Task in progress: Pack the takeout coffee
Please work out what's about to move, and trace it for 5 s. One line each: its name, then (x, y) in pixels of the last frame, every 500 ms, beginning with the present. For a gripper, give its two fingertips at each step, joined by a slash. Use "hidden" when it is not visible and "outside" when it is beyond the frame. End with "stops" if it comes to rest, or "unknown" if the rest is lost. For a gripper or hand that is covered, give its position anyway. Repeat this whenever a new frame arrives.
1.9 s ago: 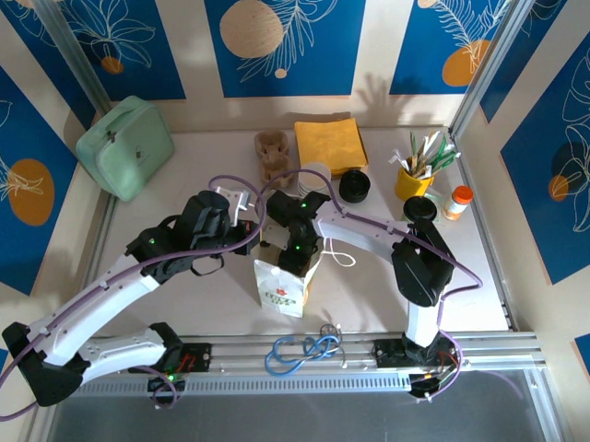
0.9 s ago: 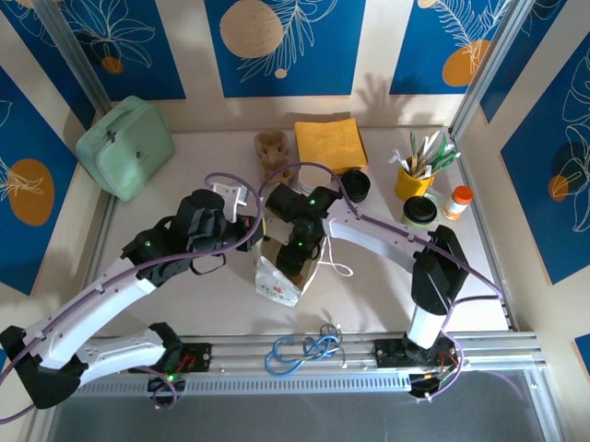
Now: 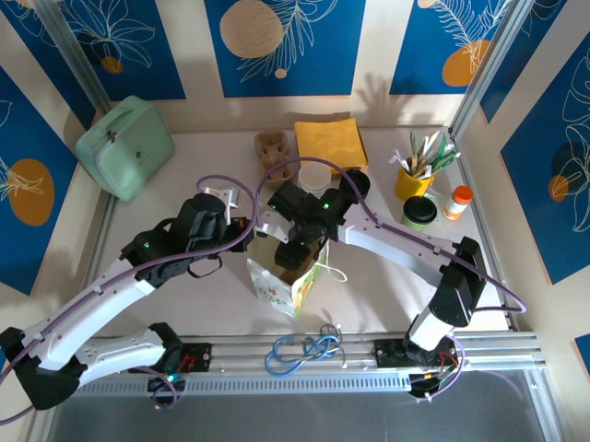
brown cardboard cup carrier: (294, 263) (293, 263) (293, 262) (293, 262) (292, 261) (289, 257) (285, 252) (285, 253) (288, 257) (292, 262) (296, 266)
robot's left gripper: (252, 227)/(252, 227) (253, 226)/(253, 226) (244, 223)/(257, 222) (230, 218)/(245, 218) (225, 219)/(243, 218) (201, 216)/(220, 213) (180, 218)/(200, 214) (184, 218)/(204, 214) (218, 204)/(235, 204) (281, 218)/(295, 221) (294, 245)/(302, 247)
robot's right gripper: (285, 260)/(291, 242) (275, 238)/(289, 216) (308, 217)/(333, 212) (313, 217)/(335, 218) (313, 221)/(322, 222) (308, 218)/(308, 218) (304, 225)/(304, 225) (299, 228)/(299, 228) (308, 216)/(308, 217) (315, 218)/(315, 218) (325, 223)/(325, 223)

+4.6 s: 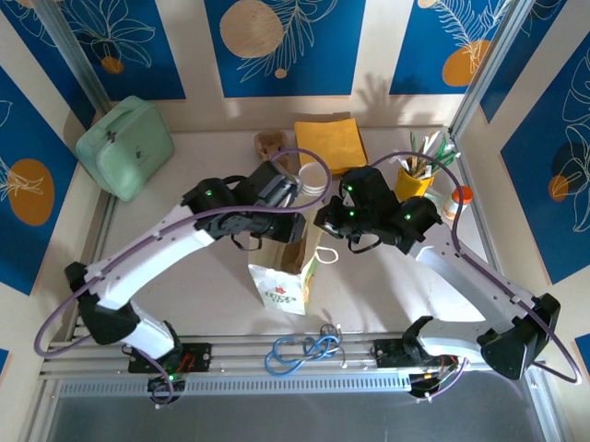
white printed paper bag: (285, 252) (289, 253) (291, 253) (293, 253) (294, 252) stops
robot's left gripper: (285, 225)/(298, 228) (294, 250)/(301, 252) (296, 259)/(299, 259) (300, 264)/(302, 265) (302, 270)/(304, 270) (305, 269)/(307, 270) (306, 269)/(307, 269) (303, 269)/(305, 270) (312, 272)/(313, 273) stops
robot's right gripper: (318, 221)/(318, 221) (326, 223)/(326, 223) (326, 223)/(326, 223) (328, 224)/(328, 224) (331, 227)/(331, 227) (333, 226)/(333, 226) (332, 226)/(332, 226) (328, 226)/(328, 226) (334, 228)/(334, 228) stops

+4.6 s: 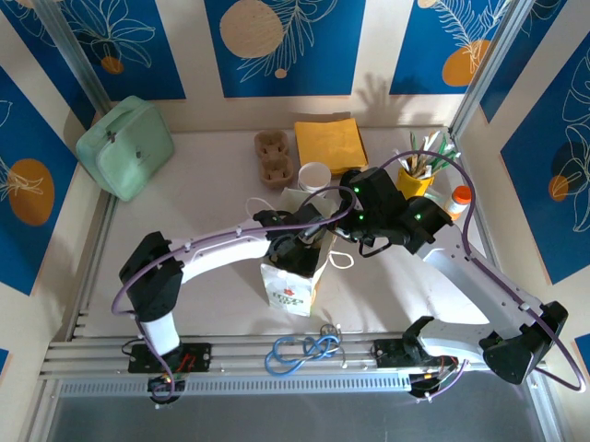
robot's left gripper: (308, 271)/(309, 271) (311, 271)/(312, 272) (317, 271)/(317, 271) (311, 265)/(312, 265) (300, 240)/(303, 240) (272, 225)/(280, 227) (287, 233)/(293, 235) (292, 237)/(299, 239) (290, 255)/(294, 256) (294, 262)/(297, 263) (296, 271)/(298, 272)
robot's right gripper: (333, 226)/(333, 226) (335, 226)/(335, 226) (338, 225)/(338, 225) (335, 221)/(335, 221) (330, 216)/(330, 216) (328, 224)/(328, 224) (324, 224)/(324, 224) (322, 223)/(322, 223) (329, 225)/(329, 225) stops

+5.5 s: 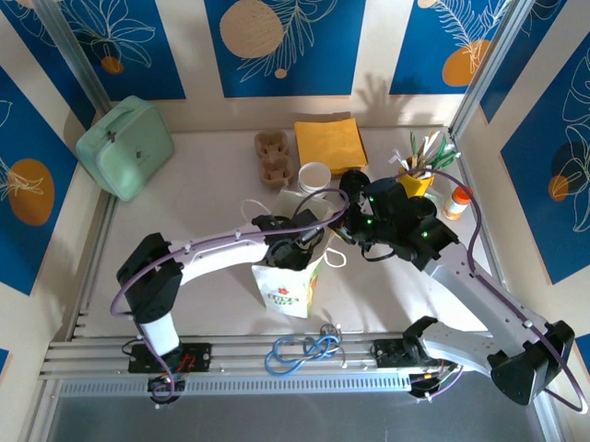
white printed paper bag: (291, 255) (292, 254) (292, 254) (292, 253) (292, 253) (292, 253) (294, 249) (301, 251) (306, 256) (308, 255) (313, 244)
brown cardboard cup carrier: hidden hidden hidden hidden hidden (294, 267) (295, 262) (298, 250) (301, 250) (306, 250) (311, 252)
robot's left gripper: (305, 276)/(307, 277) (307, 281)/(309, 282) (308, 281)/(310, 282) (304, 279)/(306, 280) (306, 279)/(307, 279) (303, 260)/(305, 260) (287, 229)/(295, 230) (198, 220)/(216, 220) (196, 228)/(215, 227) (199, 230)/(219, 229) (203, 230)/(224, 230)
robot's right gripper: (330, 224)/(330, 224) (330, 225)/(330, 225) (331, 226)/(331, 226) (330, 226)/(330, 226) (331, 226)/(331, 226) (330, 224)/(330, 224) (331, 223)/(331, 223) (331, 218)/(331, 218) (332, 233)/(332, 233) (335, 222)/(335, 222) (345, 210)/(345, 210)

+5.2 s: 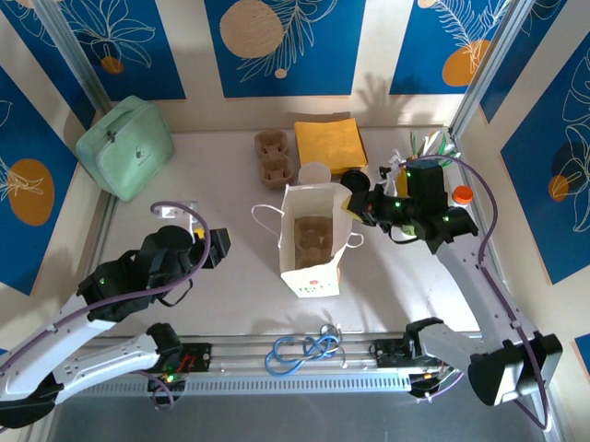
robot's left gripper: (203, 230)/(224, 230) (202, 230)/(223, 229) (201, 229)/(223, 229) (188, 221)/(223, 221) (188, 220)/(227, 221) (190, 224)/(227, 226) (199, 223)/(237, 227) (204, 222)/(240, 226) stops
robot's right gripper: (344, 206)/(345, 206) (341, 197)/(344, 201) (358, 184)/(371, 195) (398, 190)/(429, 206) (410, 199)/(443, 215) (405, 205)/(437, 216) (411, 202)/(442, 212) (411, 203)/(440, 213) (410, 206)/(437, 216) stops

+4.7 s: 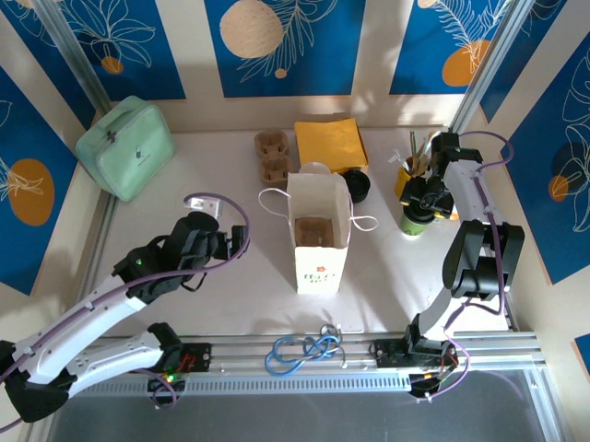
green coffee cup with black lid: (418, 215) (418, 215) (418, 215) (409, 225) (394, 215) (378, 197) (364, 176) (336, 179) (330, 203) (325, 224) (323, 227)
robot's left gripper: (205, 223)/(241, 227) (205, 222)/(242, 225) (206, 214)/(243, 219) (204, 209)/(241, 214) (201, 211)/(238, 216) (203, 211)/(239, 216) (209, 212)/(245, 218) (218, 216)/(252, 224) (248, 227)/(275, 242) (281, 242)/(301, 260) (279, 240)/(300, 261)
robot's right gripper: (409, 205)/(436, 214) (410, 206)/(435, 214) (411, 207)/(435, 215) (405, 214)/(428, 220) (381, 213)/(406, 215) (373, 190)/(401, 189) (363, 169)/(391, 169) (334, 173)/(361, 171) (316, 204)/(342, 200) (320, 215)/(346, 210) (317, 221)/(342, 215)

